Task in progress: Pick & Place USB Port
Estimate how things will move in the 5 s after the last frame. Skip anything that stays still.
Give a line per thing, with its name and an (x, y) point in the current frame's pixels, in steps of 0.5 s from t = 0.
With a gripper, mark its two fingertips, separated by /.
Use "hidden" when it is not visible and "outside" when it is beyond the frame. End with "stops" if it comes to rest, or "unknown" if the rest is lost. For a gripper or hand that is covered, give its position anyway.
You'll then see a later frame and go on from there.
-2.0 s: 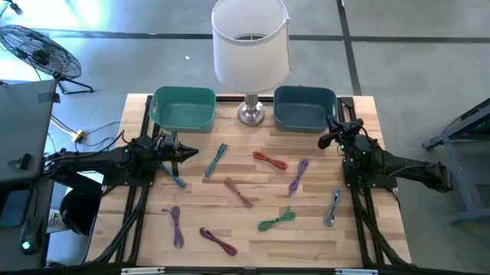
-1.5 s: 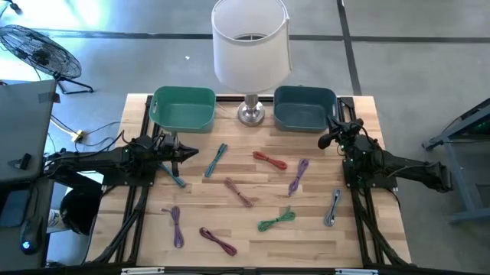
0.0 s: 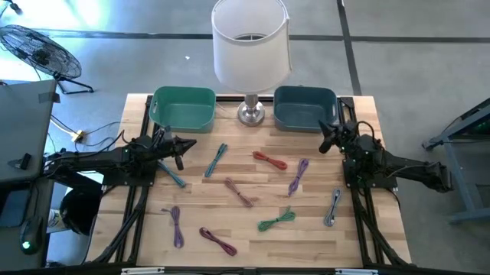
robot's left gripper: (197, 142)/(197, 142) (197, 142)/(197, 142) (194, 138)/(194, 138) (192, 138)/(192, 138) (192, 143)/(192, 143) (182, 137)/(181, 145) (184, 140)/(182, 149) (175, 139)/(173, 148) stops
robot's right gripper: (318, 120)/(319, 120) (325, 123)/(325, 123) (331, 106)/(331, 105) (319, 121)/(319, 121) (301, 126)/(302, 116) (293, 143)/(293, 130) (288, 164)/(288, 152) (279, 170)/(280, 160) (275, 169)/(277, 159) (274, 172)/(276, 162) (273, 172)/(274, 163)

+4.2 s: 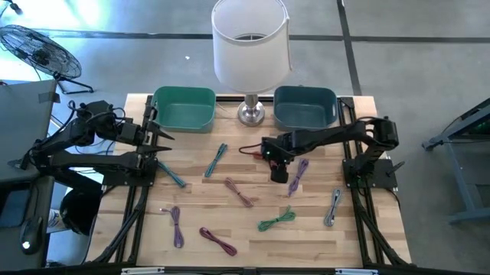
red coiled USB cable: (269, 160) (269, 160) (269, 160) (266, 160) (265, 151) (266, 138) (243, 149) (235, 137) (231, 134) (227, 132) (224, 129)
robot's left gripper: (176, 141)/(173, 150) (176, 141)/(173, 150) (176, 141)/(173, 150) (176, 142)/(174, 151) (187, 144)/(184, 153) (200, 129)/(198, 138) (216, 133)/(213, 142) (218, 126)/(214, 141) (226, 128)/(221, 143) (226, 128)/(221, 143) (228, 129)/(226, 140)
robot's right gripper: (274, 170)/(276, 160) (274, 173)/(276, 163) (273, 168)/(275, 163) (274, 165)/(274, 165) (270, 155)/(271, 155) (269, 143)/(269, 142) (248, 150)/(248, 149) (240, 138)/(240, 138) (232, 135)/(232, 134) (231, 131)/(231, 130) (230, 130)/(230, 129)

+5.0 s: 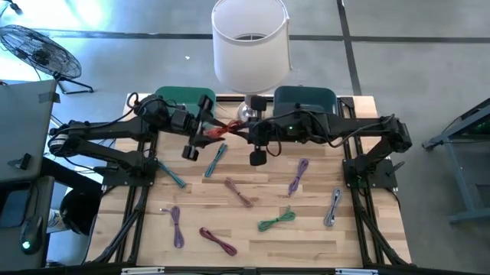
red coiled USB cable: (224, 129) (198, 120) (185, 110) (180, 101) (181, 98) (192, 110) (198, 117) stops
robot's left gripper: (228, 129)/(226, 140) (214, 129)/(214, 131) (174, 109)/(174, 111) (173, 100)/(173, 101) (178, 97)/(178, 98) (177, 92)/(177, 102) (160, 96)/(159, 105) (165, 116)/(162, 125) (166, 150)/(160, 157) (164, 164)/(157, 170) (172, 165)/(166, 171)
robot's right gripper: (230, 130)/(230, 129) (238, 130)/(240, 120) (270, 121)/(275, 108) (287, 116)/(293, 104) (289, 120)/(296, 108) (292, 124)/(298, 111) (291, 124)/(298, 112) (291, 124)/(298, 111) (291, 126)/(297, 113) stops

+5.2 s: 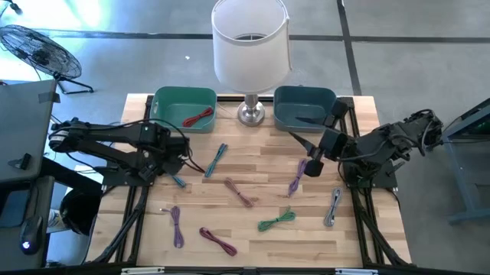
blue coiled USB cable: (171, 174) (171, 174) (171, 174) (171, 174) (171, 174) (171, 174) (172, 175) (180, 171) (214, 152) (226, 141) (241, 142)
robot's left gripper: (172, 166)/(166, 173) (171, 174)/(165, 181) (171, 173)/(167, 180) (179, 170)/(174, 177) (181, 173)/(177, 180) (178, 177)/(174, 183) (176, 179)/(175, 180) (186, 176)/(186, 177) (216, 151)/(216, 152) (228, 143)/(228, 144) (244, 147)/(244, 148)
robot's right gripper: (290, 132)/(295, 119) (289, 135)/(294, 122) (288, 140)/(292, 127) (288, 141)/(291, 128) (288, 142)/(291, 129) (288, 146)/(291, 133) (287, 151)/(289, 138) (287, 152)/(289, 138) (293, 143)/(295, 130) (282, 138)/(285, 119) (259, 148)/(261, 129)

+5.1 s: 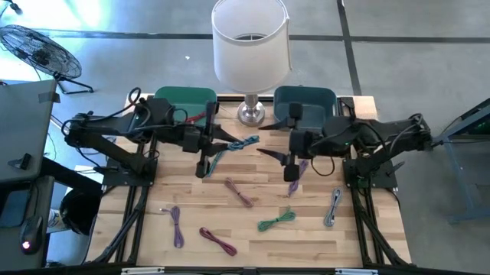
blue coiled USB cable: (243, 143) (244, 142) (249, 139) (269, 125) (288, 111) (300, 103) (301, 103) (302, 102) (301, 112) (299, 121) (299, 121)
robot's left gripper: (244, 146)/(244, 147) (244, 145)/(244, 146) (247, 145)/(247, 146) (248, 137)/(248, 142) (229, 127)/(227, 138) (225, 106)/(225, 117) (222, 110)/(222, 121) (193, 84)/(196, 95) (187, 77)/(190, 88) (187, 80)/(191, 91) (173, 81)/(177, 92)
robot's right gripper: (258, 148)/(259, 129) (255, 150)/(255, 131) (246, 149)/(246, 132) (249, 136)/(249, 135) (276, 116)/(276, 115) (319, 109)/(319, 108) (329, 108)/(329, 108) (325, 109)/(325, 108) (316, 107)/(317, 106) (312, 108)/(316, 101) (297, 143)/(298, 136)

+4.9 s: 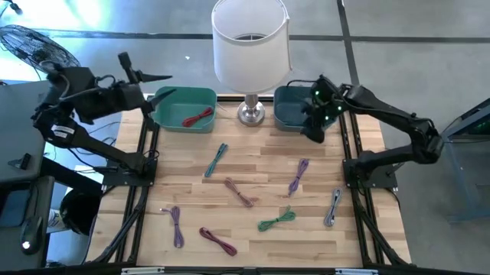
purple coiled USB cable: (298, 176) (298, 176) (298, 176) (298, 176) (298, 176) (298, 177) (298, 177) (296, 169) (286, 137) (278, 142) (268, 134)
robot's left gripper: (175, 78)/(178, 89) (179, 110)/(178, 121) (178, 119)/(176, 129) (180, 124)/(177, 134) (180, 124)/(178, 134) (182, 125)/(180, 135) (186, 126)/(184, 136) (191, 126)/(189, 136) (203, 131)/(201, 141) (214, 121)/(212, 133) (227, 120)/(223, 141)
robot's right gripper: (299, 134)/(301, 128) (298, 164)/(295, 155) (305, 169)/(300, 160) (305, 175)/(299, 167) (308, 180)/(301, 174) (301, 183)/(294, 177) (302, 184)/(298, 178) (298, 172)/(298, 171) (288, 137)/(289, 136) (274, 143)/(274, 143) (265, 134)/(265, 133)

